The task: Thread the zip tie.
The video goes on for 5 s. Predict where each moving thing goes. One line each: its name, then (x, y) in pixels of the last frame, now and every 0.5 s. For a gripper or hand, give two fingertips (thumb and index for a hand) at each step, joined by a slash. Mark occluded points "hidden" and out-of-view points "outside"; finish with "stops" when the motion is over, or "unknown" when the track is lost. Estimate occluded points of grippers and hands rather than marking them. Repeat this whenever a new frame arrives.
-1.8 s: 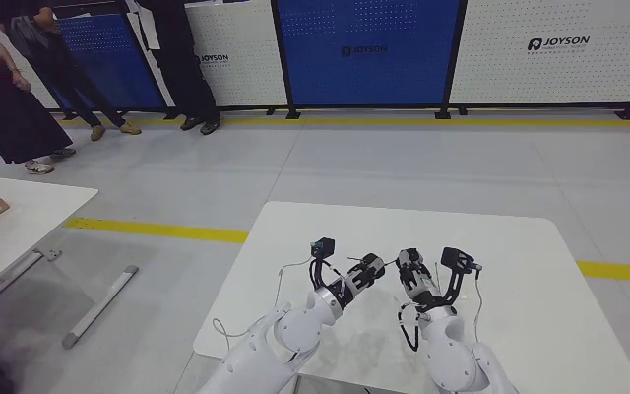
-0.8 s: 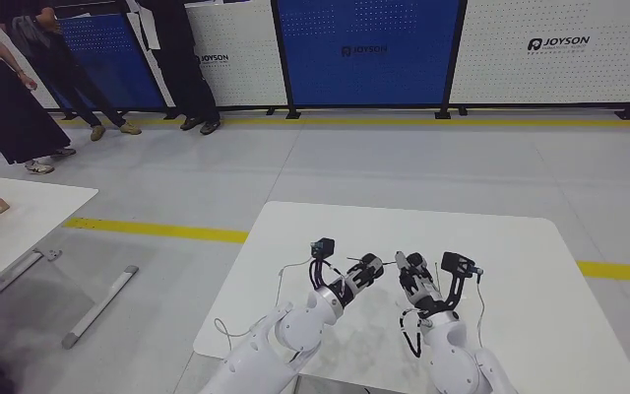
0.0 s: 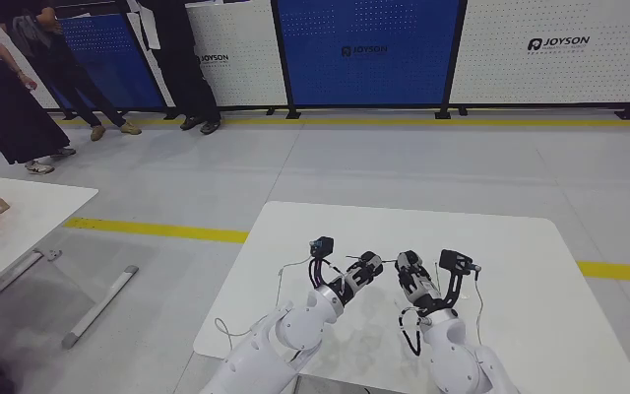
robot's left gripper: (380, 255)/(380, 255) (379, 254)/(380, 254) (382, 256)/(382, 256) (383, 258)/(384, 258) (382, 259)/(384, 258) (374, 256)/(381, 254) (376, 255)/(377, 255) (376, 256)/(379, 254) (380, 256)/(380, 256) (373, 253)/(373, 253) (369, 250)/(369, 250)
robot's right gripper: (399, 253)/(400, 253) (395, 253)/(407, 257) (399, 255)/(399, 255) (401, 254)/(401, 255) (403, 256)/(403, 256) (403, 256)/(404, 256) (402, 257)/(402, 257) (403, 257)/(403, 257) (401, 257)/(402, 257) (397, 257)/(430, 268) (392, 265)/(436, 268)

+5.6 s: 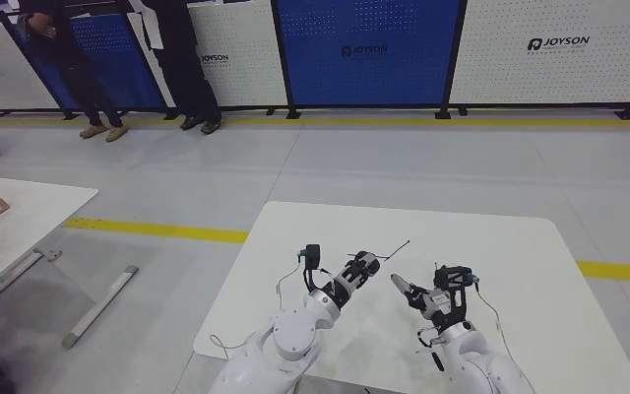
black zip tie: (397, 251) (398, 250) (401, 251) (402, 251) (403, 251) (404, 252) (399, 251) (394, 253) (389, 255) (384, 258) (378, 260)
robot's right gripper: (391, 276)/(439, 269) (384, 278)/(431, 267) (383, 272)/(430, 264) (386, 265)/(401, 262) (382, 265)/(400, 260) (386, 260)/(397, 257) (389, 261)/(390, 261) (386, 263)/(387, 263) stops

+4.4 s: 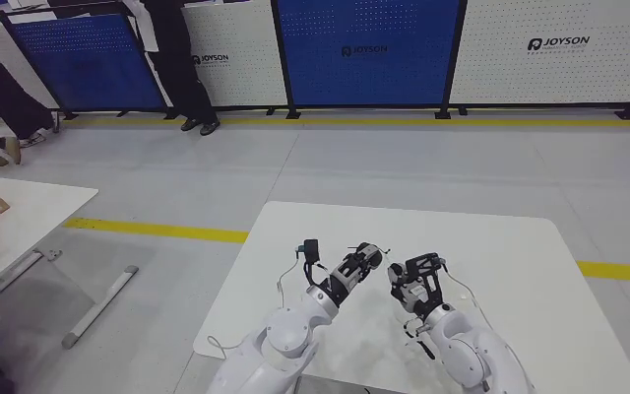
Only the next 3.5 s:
black zip tie: (368, 249) (364, 251) (359, 252) (354, 252) (347, 249) (340, 245) stops
black zip tie: (385, 257) (379, 259) (374, 261) (368, 262) (361, 257) (353, 252) stops
robot's left gripper: (376, 244)/(376, 243) (375, 244)/(375, 243) (365, 242)/(365, 242) (360, 250)/(360, 249) (344, 240)/(344, 240) stops
robot's right gripper: (387, 268)/(388, 268) (386, 269)/(387, 269) (409, 263)/(440, 258) (449, 264)/(479, 267) (519, 248)/(532, 265) stops

